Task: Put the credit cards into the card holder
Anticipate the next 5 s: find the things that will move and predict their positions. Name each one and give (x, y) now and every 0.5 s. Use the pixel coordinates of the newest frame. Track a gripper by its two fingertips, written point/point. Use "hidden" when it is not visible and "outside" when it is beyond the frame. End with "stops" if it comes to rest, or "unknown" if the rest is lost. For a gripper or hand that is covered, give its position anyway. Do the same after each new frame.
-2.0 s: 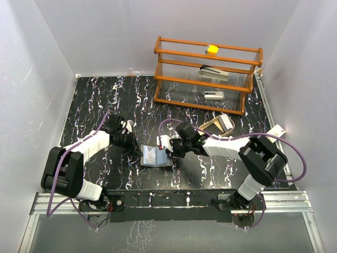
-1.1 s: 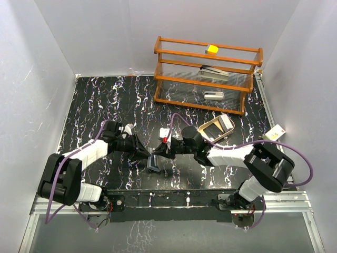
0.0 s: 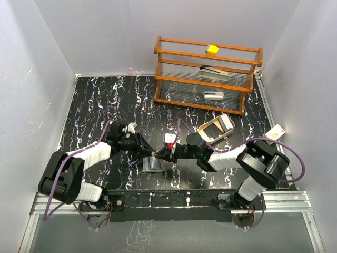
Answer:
gray card holder: (153, 164) (154, 163) (154, 163) (156, 162) (159, 163) stops
robot's left gripper: (154, 154)/(156, 152) (145, 160)/(151, 154) (134, 157)/(143, 152) (142, 160)/(150, 153) (154, 159)/(156, 154) (154, 163)/(156, 161) (154, 163)/(155, 162) (154, 162)/(156, 160) (157, 159)/(159, 157) stops
robot's right gripper: (155, 156)/(155, 155) (166, 165)/(166, 163) (166, 165)/(167, 163) (167, 166)/(167, 164) (162, 162)/(162, 160) (163, 162)/(163, 160) (166, 165)/(168, 160) (169, 160)/(173, 156) (171, 161)/(174, 160) (164, 159)/(167, 159) (161, 161)/(164, 161)

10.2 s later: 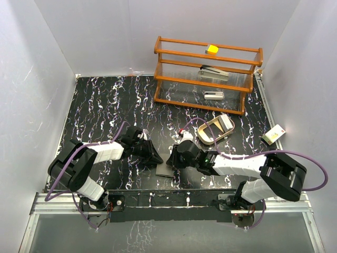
gray card holder: (165, 166) (165, 166) (166, 166) (169, 167) (170, 167) stops
robot's left gripper: (161, 163)/(163, 161) (161, 163)/(163, 161) (161, 163)/(163, 161) (163, 165)/(165, 164) (164, 167)/(166, 165) (164, 166)/(166, 165) (165, 166)/(167, 165) stops
robot's right gripper: (167, 162)/(169, 162) (168, 163)/(171, 163) (168, 164)/(170, 164) (167, 162)/(170, 162) (171, 163)/(174, 162) (172, 165)/(175, 165) (170, 164)/(173, 164) (174, 164)/(176, 164) (174, 162)/(176, 162) (173, 165)/(176, 165) (173, 164)/(175, 164)

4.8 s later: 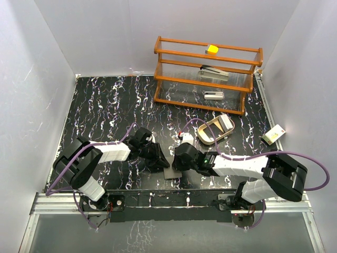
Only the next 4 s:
robot's left gripper: (167, 167)/(169, 165) (167, 167)/(169, 165) (167, 167)/(169, 165) (167, 167)/(169, 165) (167, 167)/(169, 165) (167, 167)/(169, 165) (160, 160)/(165, 158) (138, 125)/(155, 121) (128, 134)/(145, 131)
robot's right gripper: (173, 165)/(175, 164) (173, 165)/(175, 164) (173, 166)/(176, 165) (173, 166)/(175, 166) (173, 166)/(175, 166) (173, 166)/(174, 166) (172, 159)/(176, 158) (178, 129)/(198, 126) (195, 130)/(212, 130)

